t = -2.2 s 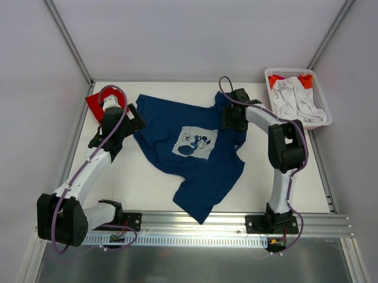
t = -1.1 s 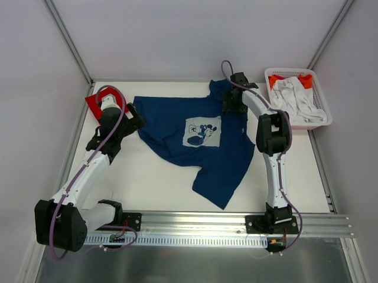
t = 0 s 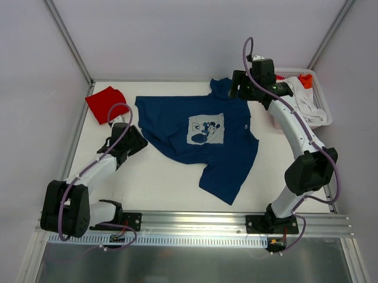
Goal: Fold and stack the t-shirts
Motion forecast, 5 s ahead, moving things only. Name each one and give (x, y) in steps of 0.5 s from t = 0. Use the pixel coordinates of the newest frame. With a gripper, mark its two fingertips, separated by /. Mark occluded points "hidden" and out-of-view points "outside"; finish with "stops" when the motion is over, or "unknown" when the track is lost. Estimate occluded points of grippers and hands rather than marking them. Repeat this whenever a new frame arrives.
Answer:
robot's left gripper: (138, 146)/(146, 141) (145, 145)/(151, 141) (149, 144)/(152, 142) (151, 143)/(154, 141) (152, 143)/(154, 141) (154, 142)/(154, 141) (150, 150)/(150, 150) (147, 162)/(148, 162) (142, 176)/(153, 165) (140, 177)/(152, 165) (136, 177)/(149, 166)
robot's right gripper: (229, 94)/(245, 95) (227, 106)/(243, 107) (228, 106)/(243, 107) (222, 117)/(236, 119) (215, 131)/(227, 133) (214, 130)/(226, 132) (214, 124)/(226, 128) (216, 120)/(227, 125) (217, 118)/(228, 122) (224, 122)/(236, 127) (231, 131)/(245, 135)

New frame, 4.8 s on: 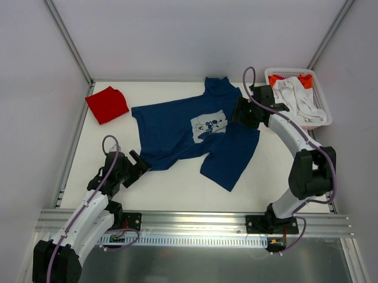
robot's left gripper: (138, 176)/(150, 165) (135, 175)/(149, 164) (133, 171)/(148, 161) (133, 168)/(148, 158) (133, 168)/(148, 158) (133, 167)/(148, 157) (133, 172)/(146, 163) (134, 175)/(143, 168) (132, 169)/(140, 165) (133, 166)/(140, 162) (137, 166)/(142, 163)
robot's right gripper: (230, 121)/(243, 125) (231, 152)/(244, 155) (230, 170)/(244, 172) (227, 190)/(241, 190) (223, 188)/(236, 188) (229, 185)/(229, 185) stops

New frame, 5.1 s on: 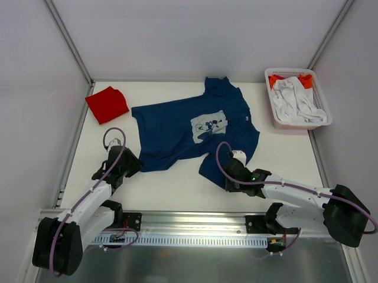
navy Mickey Mouse t-shirt: (200, 131) (200, 131) (200, 131) (200, 131) (199, 130) (197, 129) (197, 128) (196, 126) (192, 132) stops
robot's left gripper: (138, 166)/(142, 163) (139, 168)/(143, 165) (141, 167)/(141, 167) (137, 152)/(137, 152) (128, 154)/(128, 154) (124, 155)/(124, 154) (121, 149)/(121, 149) (118, 151)/(123, 147) (123, 164)/(135, 154) (136, 174)/(140, 171) (139, 184)/(143, 180)
robot's right gripper: (227, 185)/(227, 185) (226, 186)/(226, 186) (226, 186)/(226, 186) (233, 172)/(233, 172) (253, 165)/(253, 165) (264, 158)/(264, 158) (267, 148)/(267, 148) (268, 136)/(268, 136) (265, 137)/(265, 137) stops

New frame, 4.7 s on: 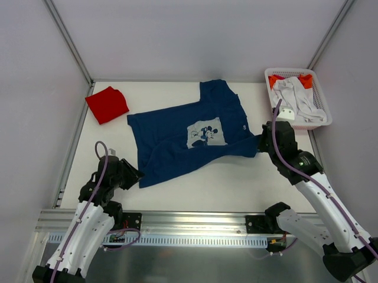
robot's left gripper: (139, 178)/(143, 174) (136, 184)/(140, 180) (133, 186)/(137, 182) (135, 184)/(139, 180) (141, 184)/(143, 182) (142, 172)/(143, 171) (132, 155)/(133, 154) (121, 159)/(121, 159) (121, 165)/(121, 165) (123, 161)/(123, 161) (125, 153)/(126, 153)
robot's right gripper: (262, 136)/(262, 136) (261, 137)/(261, 137) (260, 137)/(260, 137) (259, 137)/(259, 137) (260, 137)/(260, 137) (260, 137)/(260, 137) (262, 137)/(262, 137) (268, 133)/(268, 133) (265, 126)/(265, 126) (259, 120)/(259, 120) (261, 121)/(261, 121)

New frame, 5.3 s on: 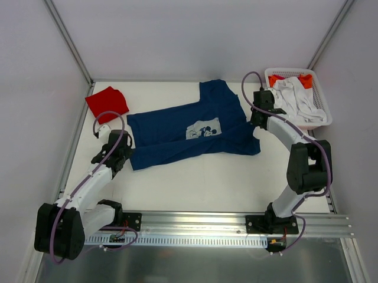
navy Mickey Mouse t-shirt: (194, 128) (194, 128) (194, 128) (194, 128) (194, 128) (194, 128) (194, 128) (195, 129) (196, 135) stops
robot's left gripper: (126, 150)/(127, 150) (128, 144)/(128, 143) (127, 140)/(129, 139) (120, 142)/(136, 130) (126, 144)/(142, 133) (131, 148)/(147, 137) (144, 151)/(159, 142) (144, 151)/(159, 142) (139, 163)/(154, 152) (134, 167)/(150, 155) (134, 145)/(151, 135)
robot's right gripper: (258, 121)/(258, 121) (255, 120)/(255, 120) (253, 117)/(254, 117) (249, 116)/(261, 118) (237, 125)/(250, 126) (236, 135)/(248, 136) (234, 138)/(247, 140) (232, 146)/(243, 148) (232, 160)/(244, 163) (232, 170)/(245, 172) (222, 133)/(235, 133)

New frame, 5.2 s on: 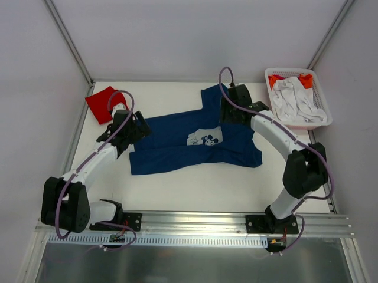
navy Mickey Mouse t-shirt: (196, 136) (196, 136) (196, 136) (196, 136) (196, 136) (196, 136) (196, 136) (196, 136) (192, 146) (193, 152) (195, 156)
robot's left gripper: (132, 139)/(149, 129) (127, 130)/(143, 120) (130, 128)/(145, 118) (131, 129)/(146, 119) (134, 128)/(149, 119) (146, 129)/(164, 123) (140, 140)/(159, 135) (139, 138)/(158, 133) (138, 138)/(157, 132) (137, 138)/(156, 132) (132, 141)/(150, 134)
robot's right gripper: (222, 119)/(234, 120) (229, 94)/(240, 96) (238, 86)/(245, 92) (233, 87)/(237, 93) (229, 96)/(234, 102) (208, 119)/(218, 119) (221, 139)/(232, 136) (221, 146)/(232, 143) (214, 157)/(226, 155) (214, 174)/(227, 171) (212, 162)/(225, 158)

